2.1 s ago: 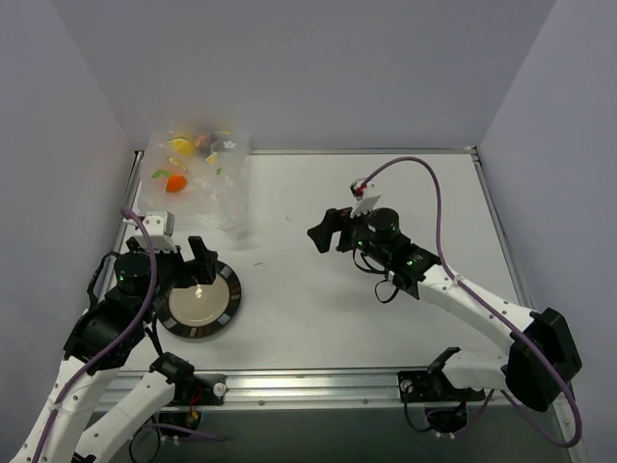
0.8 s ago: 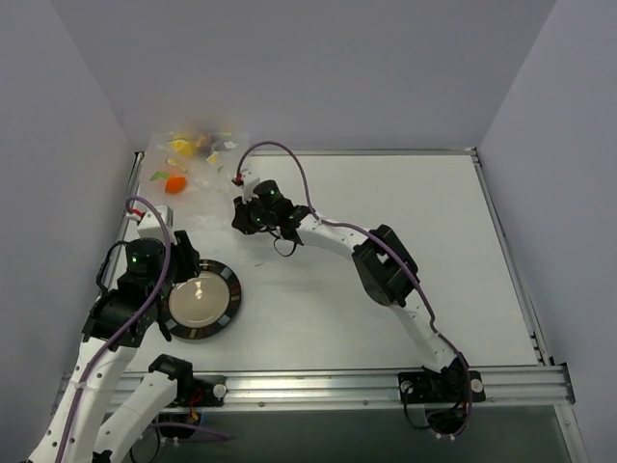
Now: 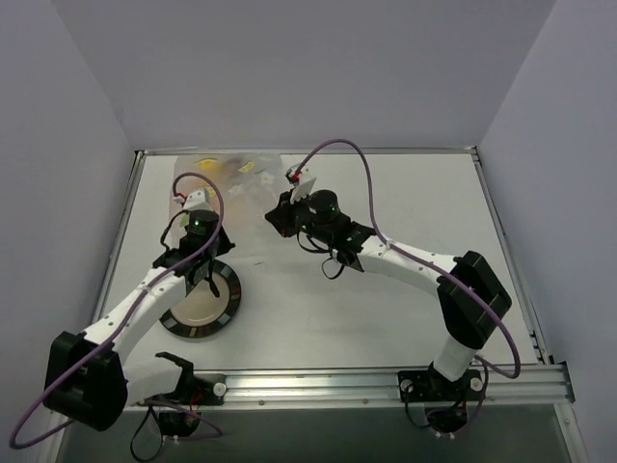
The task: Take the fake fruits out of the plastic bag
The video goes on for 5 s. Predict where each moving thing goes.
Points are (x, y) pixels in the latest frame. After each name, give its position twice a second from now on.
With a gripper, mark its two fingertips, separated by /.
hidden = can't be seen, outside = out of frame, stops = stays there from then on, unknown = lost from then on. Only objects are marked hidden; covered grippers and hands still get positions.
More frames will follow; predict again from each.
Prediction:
translucent printed plastic bag: (228, 196) (239, 205) (252, 216) (258, 218) (272, 216) (283, 218) (296, 242) (301, 232) (303, 230) (304, 234) (305, 250)
orange fake persimmon: hidden (202, 211) hidden (226, 225) (239, 227) (273, 239) (274, 240) (280, 233) (282, 231) (286, 230) (283, 238)
dark red fake apple: (229, 172) (239, 183) (250, 186) (257, 190) (287, 206) hidden (301, 225) (308, 207) hidden hidden hidden
yellow fake pear: (208, 166) (216, 174) hidden hidden hidden (272, 228) (267, 232) (273, 223) (277, 216) (294, 212) hidden
robot's left gripper: (225, 238)/(225, 238) (228, 221)/(231, 220) (235, 228)/(260, 225) (192, 265)/(228, 259) (226, 203)/(226, 203) (240, 166)/(240, 166) (244, 227)/(244, 227) (256, 217)/(256, 217) (258, 210)/(258, 210) (258, 206)/(258, 206) (257, 205)/(258, 205)
robot's right gripper: (265, 216)/(265, 216) (272, 227)/(272, 227) (295, 230)/(295, 230) (305, 226)/(305, 226) (317, 222)/(317, 222) (334, 208)/(334, 208) (358, 270)/(358, 270) (341, 246)/(372, 244) (309, 235)/(339, 221) (325, 223)/(325, 223) (326, 236)/(326, 236)

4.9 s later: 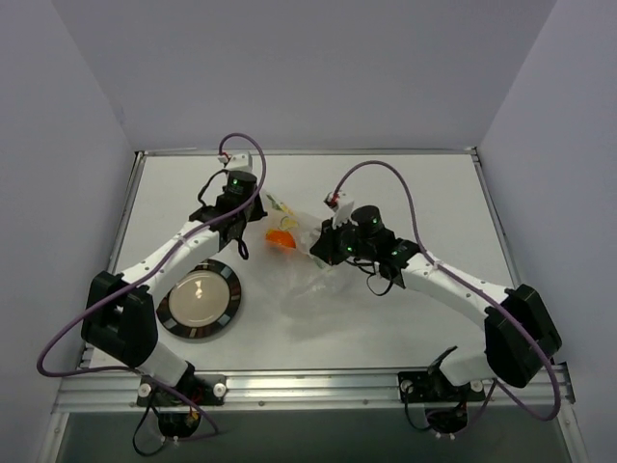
translucent printed plastic bag: (304, 251) (307, 246) (310, 245) (310, 244) (310, 244) (310, 246) (305, 240) (294, 229) (294, 224) (300, 229) (306, 228)
orange fake persimmon: (281, 239) (291, 236) (290, 232) (289, 231) (291, 229) (290, 224) (290, 218) (291, 212) (292, 207) stops
robot's left gripper: (257, 206)/(257, 206) (248, 198)/(272, 195) (268, 266)/(275, 266) (256, 269)/(285, 271) (283, 266)/(293, 268) (274, 198)/(274, 198) (280, 203)/(282, 203) (236, 217)/(265, 211) (244, 243)/(274, 238) (279, 205)/(282, 205) (284, 201)/(284, 201)
robot's right gripper: (311, 251)/(311, 251) (334, 237)/(334, 237) (336, 229)/(336, 229) (336, 232)/(336, 232) (335, 236)/(335, 236) (326, 242)/(350, 236) (304, 213)/(317, 208) (319, 198)/(319, 198) (315, 204)/(315, 204) (312, 210)/(320, 209) (312, 199)/(342, 193)

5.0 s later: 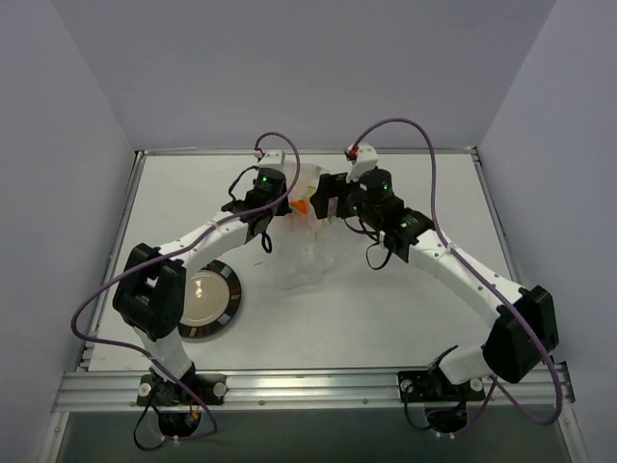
translucent printed plastic bag: (307, 228) (316, 218) (290, 234) (310, 249) (307, 251) (303, 253) (299, 257) (294, 268) (289, 264) (291, 265) (295, 270)
orange fake persimmon: (297, 206) (297, 205) (286, 264) (281, 273) (283, 268) (285, 263) (284, 267) stops
dark red fake apple: hidden hidden (307, 294) (307, 277) (308, 276) (308, 276) (305, 277) hidden hidden hidden (314, 279)
yellow fake pear: hidden hidden (300, 248) (287, 252) (288, 248) (289, 245) (290, 248) stops
robot's left gripper: (284, 201)/(284, 201) (281, 198)/(281, 198) (260, 187)/(260, 187) (269, 223)/(269, 223) (267, 237)/(267, 237) (267, 230)/(267, 230) (266, 240)/(266, 240) (255, 245)/(274, 241) (233, 270)/(241, 270) (267, 274)/(273, 275) (284, 265)/(290, 266)
robot's right gripper: (312, 199)/(342, 193) (324, 255)/(325, 254) (301, 268)/(301, 268) (364, 254)/(364, 254) (345, 298)/(354, 296) (324, 243)/(355, 235) (302, 279)/(302, 279) (305, 305)/(306, 304) (282, 291)/(305, 279) (281, 264)/(309, 255) (320, 299)/(325, 299)

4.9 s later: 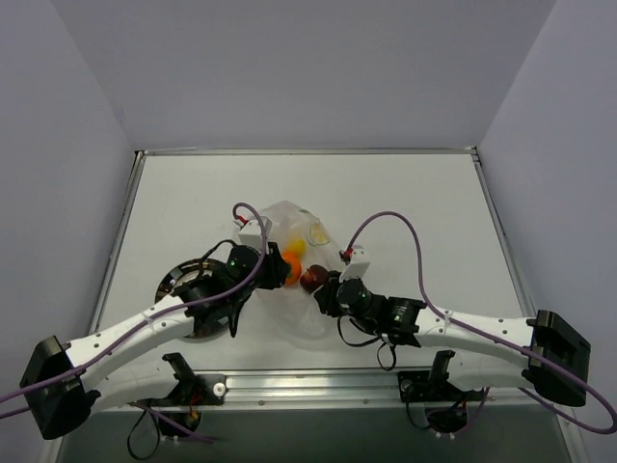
translucent printed plastic bag: (294, 270) (297, 272) (296, 270) (295, 262) (296, 255) (292, 254) (292, 253) (296, 253) (302, 254) (304, 264) (304, 264)
orange fake persimmon: (287, 269) hidden (287, 268) (286, 254) (282, 264) (214, 279) (206, 291) (204, 275) (206, 277) (204, 276) hidden
dark red fake apple: (314, 279) (315, 279) (314, 277) (314, 273) (314, 268) (314, 265) (313, 268) (313, 268) (314, 268) (318, 270) hidden
robot's left gripper: (282, 265)/(288, 266) (270, 265)/(297, 267) (266, 262)/(296, 267) (277, 256)/(301, 260) (274, 258)/(298, 263) (190, 281)/(219, 273) (178, 294)/(208, 278) (186, 286)/(216, 272) (270, 268)/(296, 275) (299, 252)/(326, 259) (303, 263)/(333, 273)
robot's right gripper: (317, 294)/(321, 293) (318, 304)/(323, 304) (314, 302)/(320, 301) (311, 303)/(318, 301) (313, 272)/(320, 271) (315, 261)/(322, 261) (310, 272)/(318, 271) (317, 271)/(341, 266) (340, 267)/(363, 267) (359, 298)/(359, 298) (354, 297)/(354, 297)

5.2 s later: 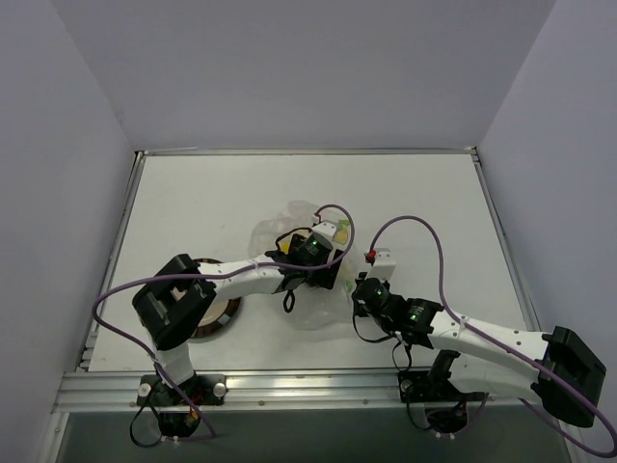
translucent printed plastic bag: (304, 263) (303, 261) (301, 260) (299, 259) (299, 258) (301, 258) (301, 258) (302, 254) (303, 250) (303, 247) (300, 242)
dark red fake apple: hidden hidden (267, 241) hidden (182, 303) hidden hidden hidden hidden (182, 303) (180, 304)
yellow fake pear: (292, 246) (296, 243) (299, 242) (299, 242) (299, 242) (299, 242) hidden (304, 238) (305, 232) (304, 228) (278, 249)
robot's left gripper: (305, 266)/(330, 275) (297, 241)/(324, 248) (199, 265)/(228, 257) (158, 306)/(182, 285) (156, 308)/(183, 282) (230, 268)/(256, 265) (285, 247)/(309, 254) (285, 227)/(314, 235) (294, 232)/(316, 238) (295, 224)/(318, 229) (260, 258)/(282, 262)
robot's right gripper: (353, 295)/(353, 295) (354, 294)/(354, 294) (353, 290)/(353, 290) (353, 290)/(353, 290) (352, 289)/(352, 289) (352, 288)/(352, 288) (351, 288)/(351, 288) (347, 286)/(347, 286) (343, 286)/(343, 286) (346, 282)/(346, 282) (348, 277)/(348, 277)

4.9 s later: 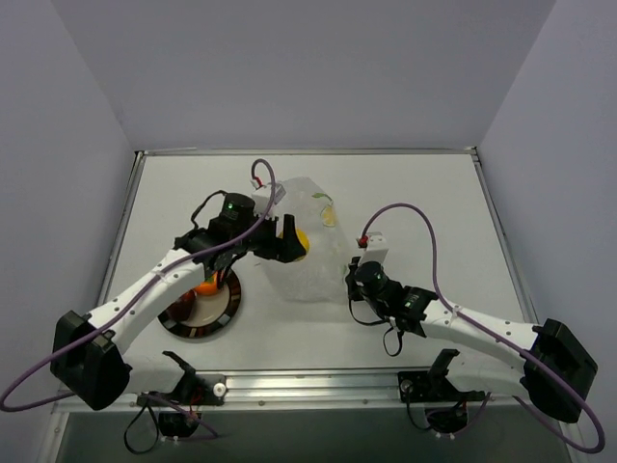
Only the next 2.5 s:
yellow fake pear: (295, 243) (210, 274) (212, 305) stops
robot's left gripper: (281, 246)/(303, 250) (193, 287)/(220, 279) (195, 306)/(221, 295) (193, 314)/(222, 300) (195, 292)/(226, 277) (173, 241)/(211, 235)
robot's right gripper: (347, 278)/(347, 278) (348, 274)/(348, 274) (345, 273)/(345, 273) (345, 272)/(345, 272) (342, 259)/(354, 258) (377, 235)/(410, 240)

